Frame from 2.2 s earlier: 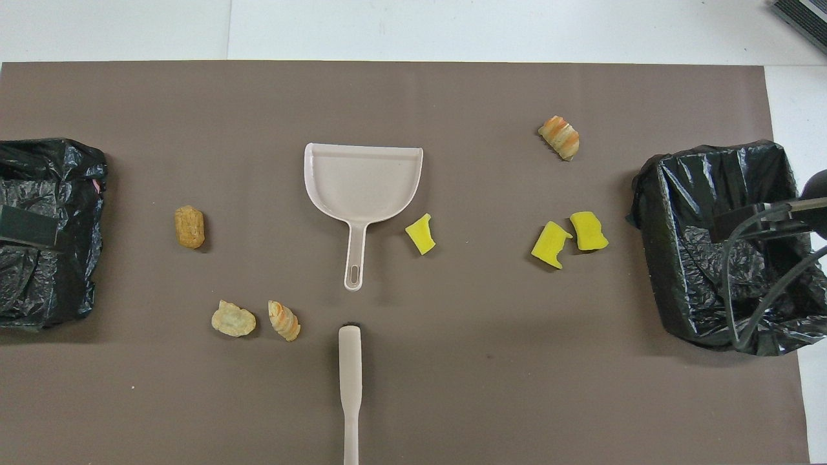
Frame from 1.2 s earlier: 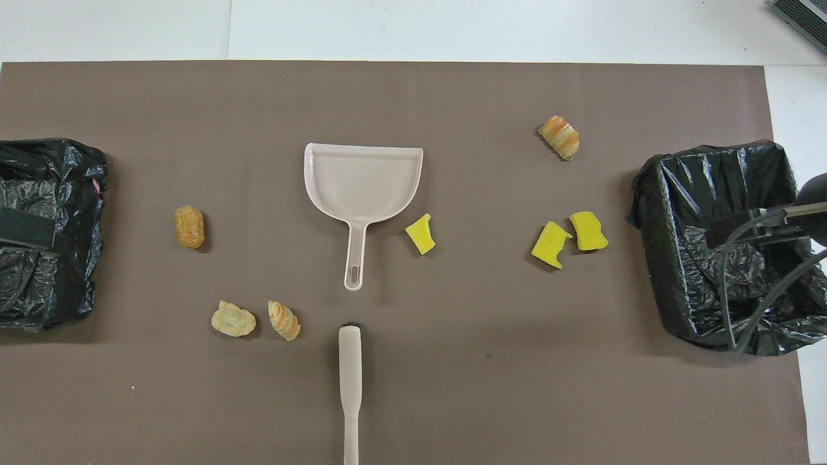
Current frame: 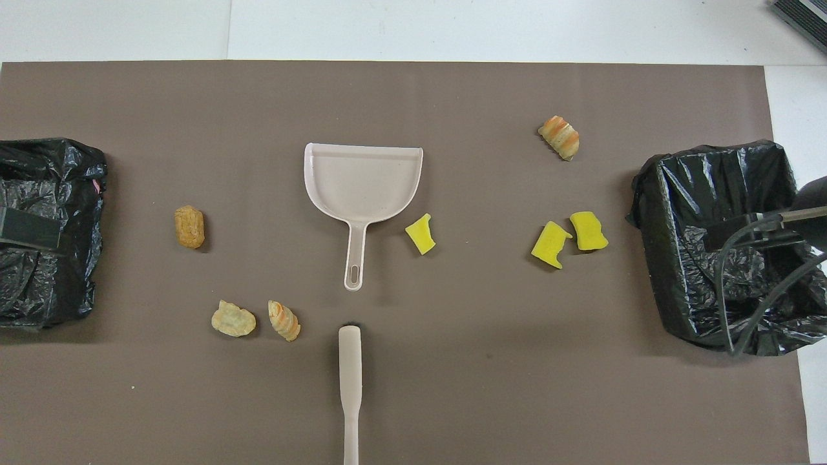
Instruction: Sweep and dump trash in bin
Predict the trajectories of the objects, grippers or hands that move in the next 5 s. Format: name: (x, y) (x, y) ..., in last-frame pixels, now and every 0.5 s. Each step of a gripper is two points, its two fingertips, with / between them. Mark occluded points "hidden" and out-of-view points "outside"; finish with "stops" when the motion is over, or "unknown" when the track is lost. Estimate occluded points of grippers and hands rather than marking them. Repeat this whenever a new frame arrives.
beige hand brush: (350, 399) (350, 399) (350, 399) (350, 399) (350, 399) (349, 399) (339, 394) (309, 380) (234, 325) (168, 276) (119, 239)
pale bread piece: (234, 319) (234, 319) (234, 319) (234, 319) (234, 319) (234, 319) (234, 319) (234, 319) hidden hidden (215, 320)
small croissant piece: (283, 320) (283, 320) (283, 320) (283, 320) (283, 320) (283, 320) (283, 320) (274, 317) (220, 291) (208, 283) (211, 284)
robot's left gripper: (60, 245)/outside (141, 298)/(63, 290) (268, 384)/(202, 375) (334, 413)/(275, 406) (374, 437)/(322, 436) (373, 440)/(335, 439) (351, 445)/(337, 445) (320, 422)/(305, 424) (237, 368)/(223, 370) (166, 308)/(150, 305) (103, 287)/(87, 285)
robot's right gripper: (781, 236)/(711, 243) (773, 239)/(703, 247) (769, 245)/(700, 253) (763, 252)/(694, 261) (758, 254)/(689, 263) (747, 252)/(680, 262) (693, 233)/(629, 243) (596, 208)/(536, 211) (501, 215)/(445, 215) (410, 231)/(357, 227) (368, 240)/(319, 239)

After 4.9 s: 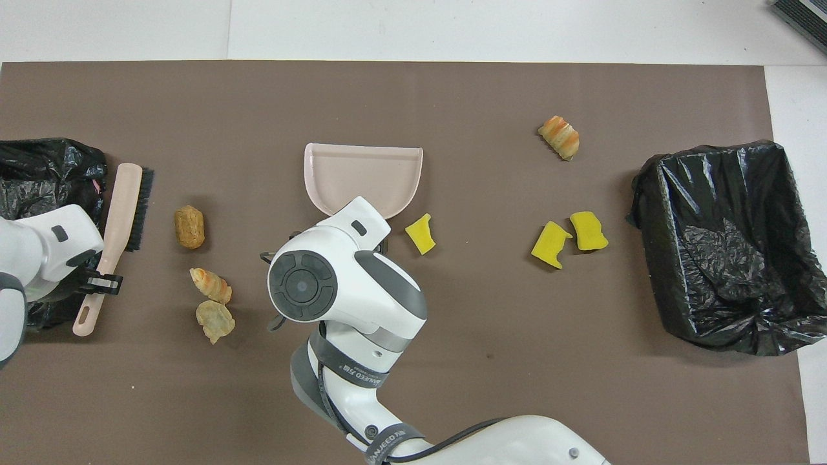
beige dustpan: (362, 194) (362, 194) (359, 192) (388, 187) (403, 188) (399, 228) (389, 264) (374, 268) (367, 274) (374, 282) (379, 287)
beige hand brush: (116, 239) (130, 241) (133, 236) (132, 240) (133, 254) (151, 262) (185, 269) (229, 281) (266, 294) (209, 320) (201, 344)
brown nugget: (190, 227) (190, 227) (190, 227) (190, 227) (190, 227) (198, 228) (225, 233) (273, 249) (315, 259) (295, 244) (283, 237)
pale bread piece: (215, 320) (215, 320) (215, 320) (215, 320) (215, 320) (215, 320) (215, 321) (231, 321) (278, 316) (274, 318) (282, 319)
small croissant piece: (211, 284) (211, 284) (211, 284) (211, 284) (211, 284) (211, 284) (217, 287) (240, 298) hidden hidden (235, 315)
robot's left gripper: (109, 286)/(93, 284) (117, 286)/(103, 283) (118, 280)/(103, 277) (118, 284)/(103, 280) (126, 298)/(111, 297) (142, 302)/(128, 301) (176, 308)/(162, 304) (224, 321)/(211, 316) (265, 330)/(251, 325) (198, 361)/(181, 362) (185, 392)/(168, 397)
robot's right gripper: (369, 237)/(319, 235) (371, 247)/(330, 246) (362, 246)/(346, 245) (394, 239)/(377, 240) (443, 224)/(425, 231) (456, 261)/(443, 276) (457, 273)/(452, 290) (434, 271)/(431, 288) (427, 268)/(426, 284) (434, 262)/(436, 278) (441, 263)/(444, 279)

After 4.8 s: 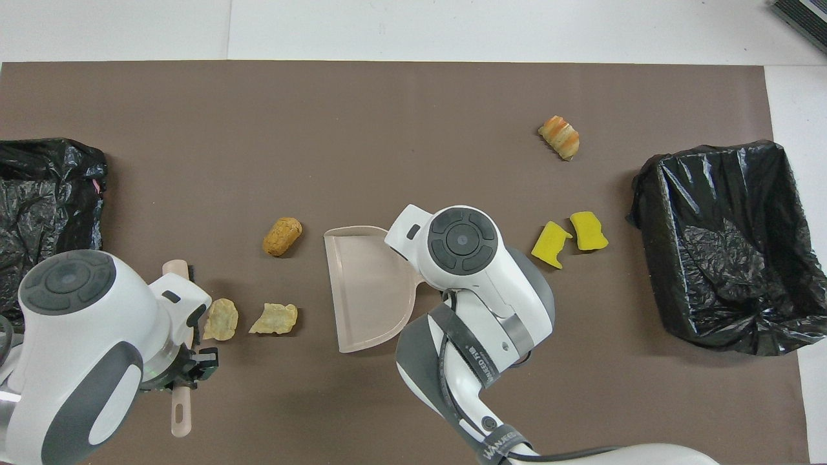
beige dustpan: (379, 285) (379, 288) (379, 289) (379, 289) (379, 289) (380, 289) (380, 289) (383, 284) (413, 263) (503, 232) (640, 206)
beige hand brush: (180, 341) (226, 347) (307, 344) (306, 314) (281, 279) (257, 265) (294, 300) (315, 318) (302, 329) (326, 375) (374, 421)
brown nugget: (283, 236) (284, 237) (284, 238) (284, 238) (284, 238) (297, 245) (334, 262) (365, 262) (393, 240) (481, 209) (614, 182)
pale bread piece: (274, 319) (291, 319) (355, 315) (378, 312) (390, 310) (389, 310) (390, 312) (395, 310) (423, 291) (514, 263) (646, 239)
small croissant piece: (221, 319) (253, 311) (325, 300) (355, 291) (373, 285) (373, 284) (377, 286) (385, 284) (414, 263) (504, 234) (637, 208)
robot's left gripper: (190, 382)/(173, 386) (208, 396)/(193, 401) (318, 382)/(304, 385) (356, 358)/(342, 361) (274, 314)/(259, 313) (239, 302)/(226, 298) (304, 346)/(291, 342) (311, 362)/(298, 359) (299, 368)/(284, 368) (337, 422)/(321, 424) outside
robot's right gripper: (439, 261)/(443, 277) (441, 264)/(445, 280) (441, 265)/(444, 281) (441, 266)/(445, 282) (445, 271)/(447, 287) (445, 272)/(447, 289) (446, 274)/(447, 290) (447, 271)/(448, 288) (472, 252)/(472, 269) (581, 214)/(583, 232) (728, 190)/(729, 209)

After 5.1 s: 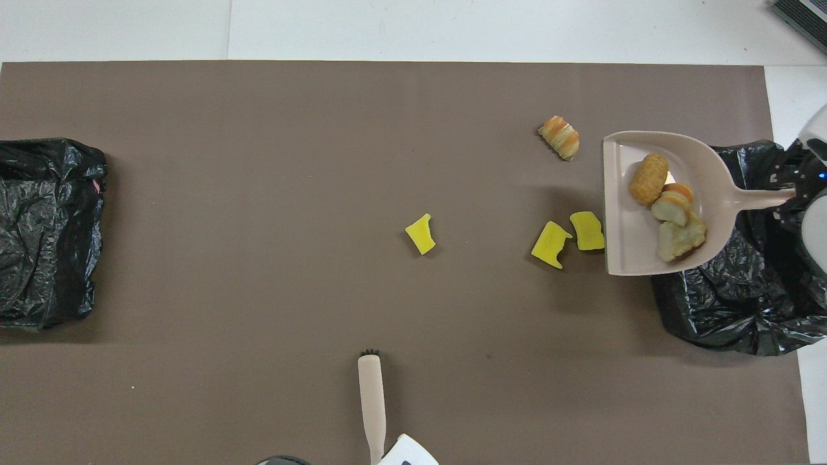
beige dustpan: (677, 201) (756, 220) (807, 232) (816, 225) (815, 221) (739, 196) (640, 177) (529, 156) (427, 165) (387, 151) (374, 172)
brown nugget: (649, 178) (720, 194) (720, 210) (687, 209) (686, 209) (686, 209) hidden hidden (686, 209) stops
pale bread piece: (681, 236) (758, 252) (786, 262) (750, 263) stops
small croissant piece: (672, 204) (744, 219) (768, 229) (710, 235) (708, 235) hidden (708, 235) hidden (708, 235) stops
robot's left gripper: outside outside (408, 457)/(366, 463) (376, 353)/(319, 356) (245, 269)/(178, 267) (134, 248)/(55, 243) (125, 224)/(47, 217) (120, 230)/(41, 222) (113, 229)/(33, 222) stops
robot's right gripper: (773, 190)/(774, 210) outside outside outside outside outside (714, 219)/(700, 233) (563, 224)/(545, 229) (440, 231)/(423, 233) (400, 210)/(383, 211) (382, 227)/(367, 226)

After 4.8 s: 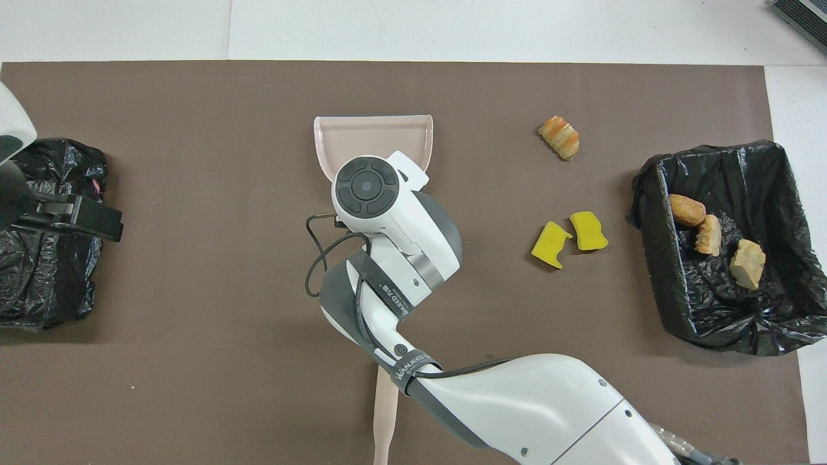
beige dustpan: (373, 165) (376, 186) (376, 186) (376, 186) (376, 186) (376, 186) (376, 186) (375, 183) (361, 177) (341, 203) (343, 237)
beige hand brush: (385, 421) (385, 421) (385, 421) (385, 421) (385, 421) (385, 421) (385, 421) (388, 424) (404, 408) (442, 372) (522, 307)
yellow sponge piece: hidden (420, 234) hidden (420, 234) (420, 234) (420, 234) (420, 234) (420, 234) (420, 234) (420, 235) (413, 256)
robot's left gripper: (114, 231)/(34, 224) (114, 231)/(34, 224) (113, 231)/(33, 224) (170, 213)/(96, 205) (329, 230)/(271, 222) (388, 237)/(339, 232) (393, 239)/(349, 235) (379, 236)/(362, 234) (341, 233)/(325, 226) (283, 237)/(274, 222) (276, 254)/(273, 238)
robot's right gripper: (385, 222)/(370, 223) (391, 254)/(365, 253) (409, 273)/(356, 270) (393, 372)/(338, 367) outside/(356, 461) outside outside outside (398, 452)/(385, 447) (438, 412)/(424, 408) (523, 343)/(508, 340)

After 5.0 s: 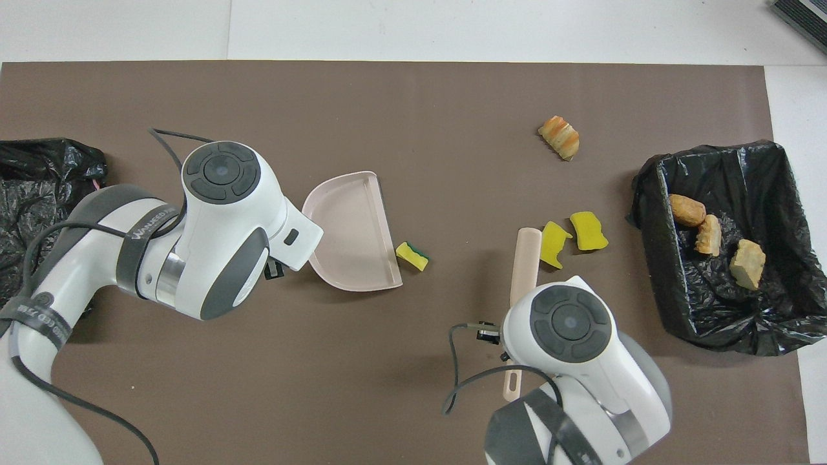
beige dustpan: (342, 236) (359, 244) (368, 250) (364, 255) (359, 256) (357, 256) (358, 256) (359, 253) stops
beige hand brush: (521, 307) (586, 278) (613, 262) (568, 272) (473, 296) (403, 289) (423, 281) (521, 252) (565, 212) (604, 172) (593, 158)
orange striped pastry: (560, 137) (560, 137) (560, 137) (560, 137) (560, 137) (560, 137) (560, 137) (560, 137) (553, 129) (546, 120) (536, 115)
yellow sponge piece: (412, 256) (428, 258) (437, 260) (437, 260) (420, 256) (354, 251) (343, 252) (344, 250) stops
yellow sponge piece: (550, 244) (550, 244) (550, 244) (526, 256) (439, 288) (366, 294) (364, 284) (367, 281) stops
yellow sponge piece: (589, 231) (589, 231) (582, 233) (544, 242) (452, 263) (379, 256) (399, 245) (500, 218) (539, 184) (571, 148) (563, 138)
robot's left gripper: (276, 253)/(273, 237) (301, 260)/(299, 244) (302, 266)/(300, 250) (297, 272)/(295, 256) (292, 275)/(289, 259) (291, 279)/(288, 263) (292, 278)/(289, 262) (293, 276)/(290, 260) stops
robot's right gripper: (521, 344)/(506, 341) (609, 305)/(594, 304) (637, 289)/(623, 292) (589, 299)/(577, 303) (490, 326)/(477, 328) (404, 325)/(391, 324) (422, 317)/(409, 315) (529, 288)/(515, 287) (629, 243)/(616, 245) (623, 203)/(610, 206) (609, 183)/(597, 188)

